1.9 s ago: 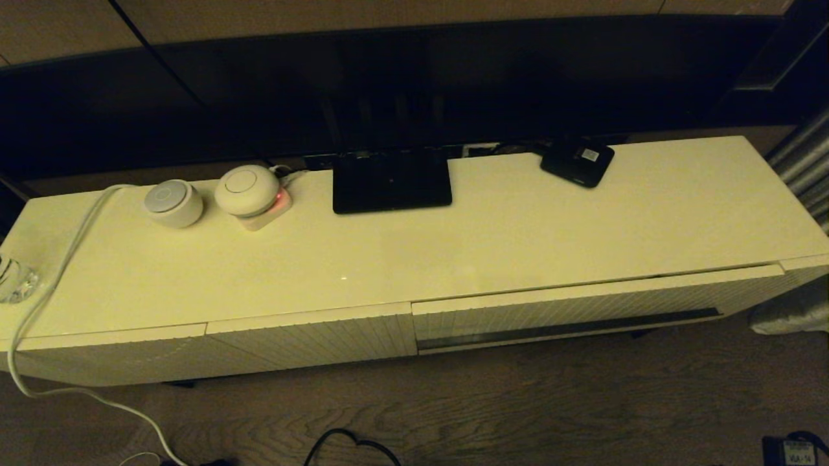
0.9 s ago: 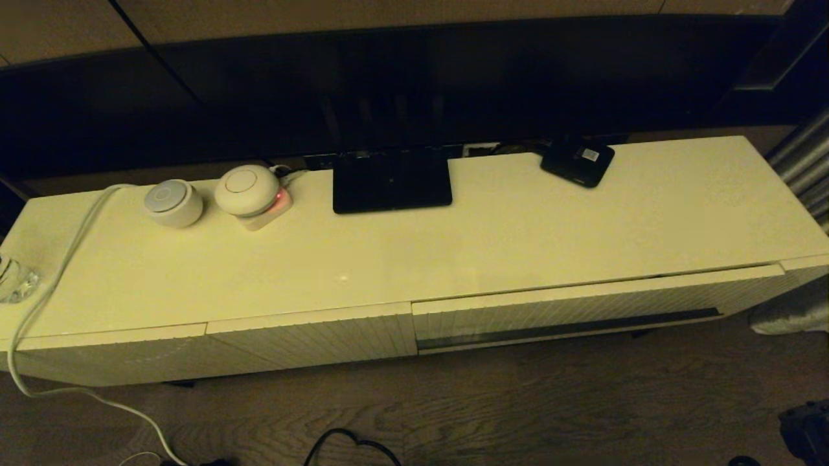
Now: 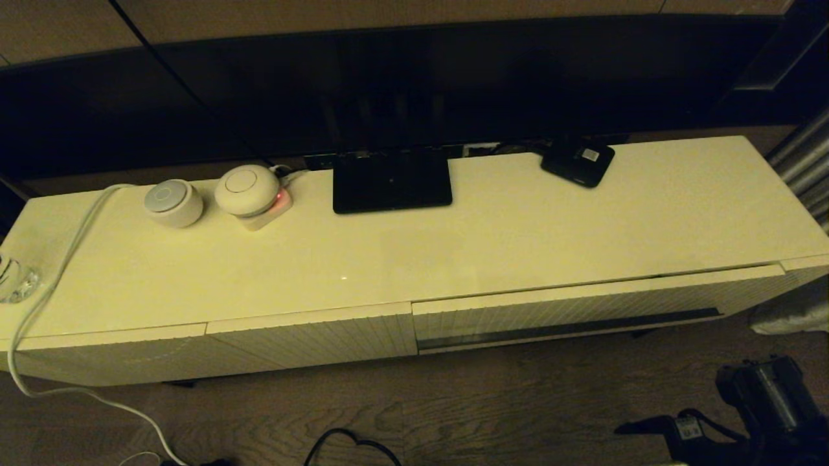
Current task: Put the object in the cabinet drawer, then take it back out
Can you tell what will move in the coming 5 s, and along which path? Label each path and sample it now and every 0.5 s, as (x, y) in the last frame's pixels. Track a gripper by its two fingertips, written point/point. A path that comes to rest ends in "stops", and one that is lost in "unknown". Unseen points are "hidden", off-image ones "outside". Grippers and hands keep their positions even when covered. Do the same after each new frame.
white cabinet drawer: (583, 274) (583, 274) (583, 274) (583, 274) (583, 274) (583, 274) (583, 274) (583, 274) (585, 284) (591, 305) (594, 318)
robot's right gripper: outside/(617, 434) (600, 454)/(582, 383) (583, 432)/(567, 364) (575, 416)/(561, 351) (575, 401)/(564, 340) (577, 385)/(569, 327) (577, 378)/(571, 322) (580, 390)/(572, 333) (588, 422)/(577, 360) (597, 456)/(582, 389) outside/(590, 397)

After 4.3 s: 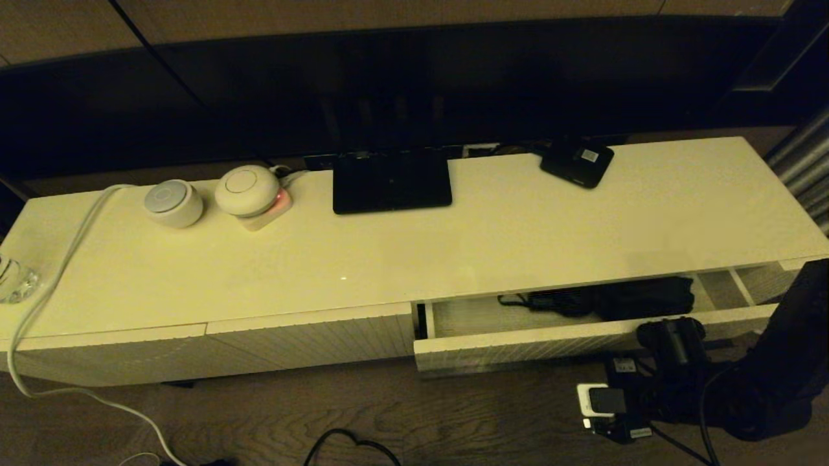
white cabinet drawer: (589, 300) (593, 313) (596, 325) stops
black folding umbrella: (611, 291) (618, 304) (624, 316) stops
robot's right gripper: (592, 442)/(579, 377) outside/(589, 400) outside/(605, 388) outside/(662, 430) outside (761, 455)/(763, 455) (693, 381)/(695, 381) (667, 355)/(668, 356) (634, 360)/(636, 360) (623, 354)/(625, 355) (624, 339)/(626, 339)

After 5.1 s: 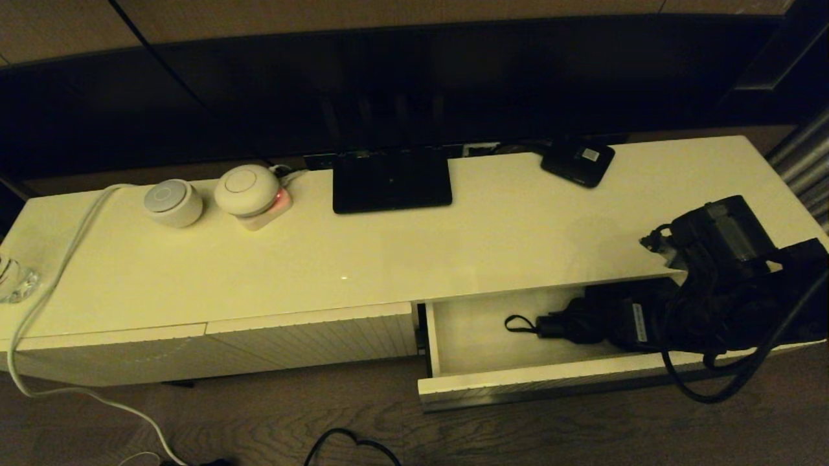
white cabinet drawer: (596, 325) (596, 325) (596, 325) (602, 345) (608, 366) (610, 375) stops
black folding umbrella: (624, 316) (624, 316) (624, 316) (632, 333) (641, 352) (645, 361) stops
robot's right gripper: (620, 334)/(622, 335) (604, 332)/(606, 332) (613, 354)/(614, 354) (632, 393)/(633, 393) (645, 436)/(646, 435) (648, 450)/(650, 449) (654, 402)/(655, 401) (684, 391)/(685, 390) (681, 383)/(681, 381) (675, 391)/(663, 358) (690, 380)/(661, 325)

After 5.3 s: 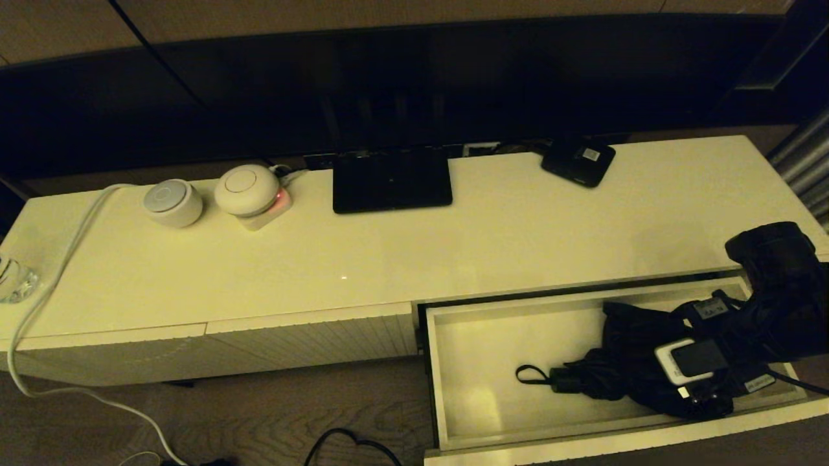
black folding umbrella: (646, 364) (646, 364) (646, 364) (636, 362) (627, 359) (620, 353) (625, 331) (638, 297) (651, 262) (644, 238) (623, 220)
robot's right gripper: (694, 388)/(661, 328) (678, 377)/(647, 316) (660, 383)/(633, 321) (641, 381)/(616, 322) (633, 384)/(610, 325) (624, 367)/(613, 339) (630, 350)/(629, 347) (649, 323)/(648, 319) (684, 279)/(684, 274) (679, 224)/(680, 220) (634, 204)/(635, 200)

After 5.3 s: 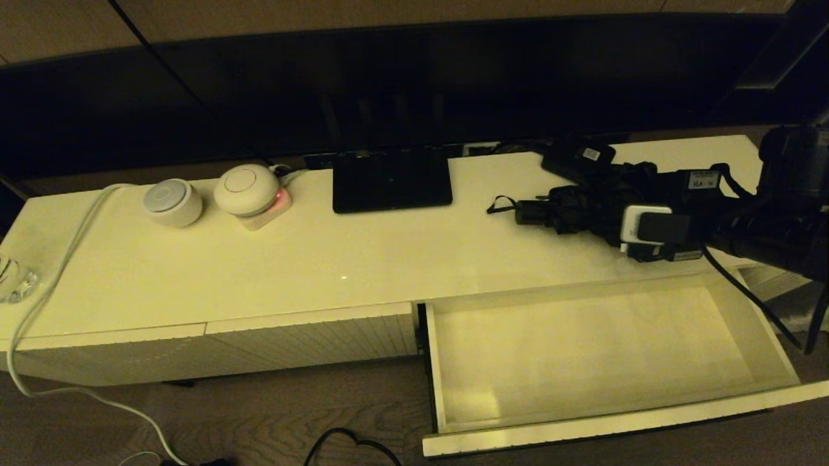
white cabinet drawer: (606, 364) (606, 364) (606, 364) (606, 364) (606, 364) (606, 364) (606, 364) (606, 364) (602, 349) (595, 322) (588, 296)
robot's right gripper: (630, 207)/(630, 203) (630, 203)/(631, 199) (628, 219)/(636, 180) (678, 240)/(696, 175) (691, 338)/(691, 335) (674, 464)/(673, 462) outside (671, 448)/(671, 446) (651, 410)/(651, 408) (635, 372)/(635, 371) (625, 339)/(625, 337)

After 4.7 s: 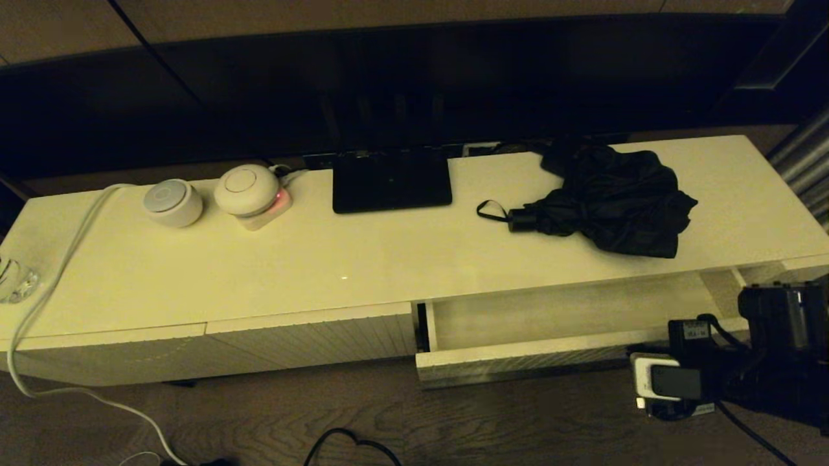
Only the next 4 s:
white cabinet drawer: (592, 308) (585, 286) (583, 272) stops
robot's right gripper: (630, 350)/(630, 349) (615, 318)/(615, 317) (598, 301)/(598, 300) (616, 311)/(616, 309) (695, 322)/(695, 320) outside outside outside outside

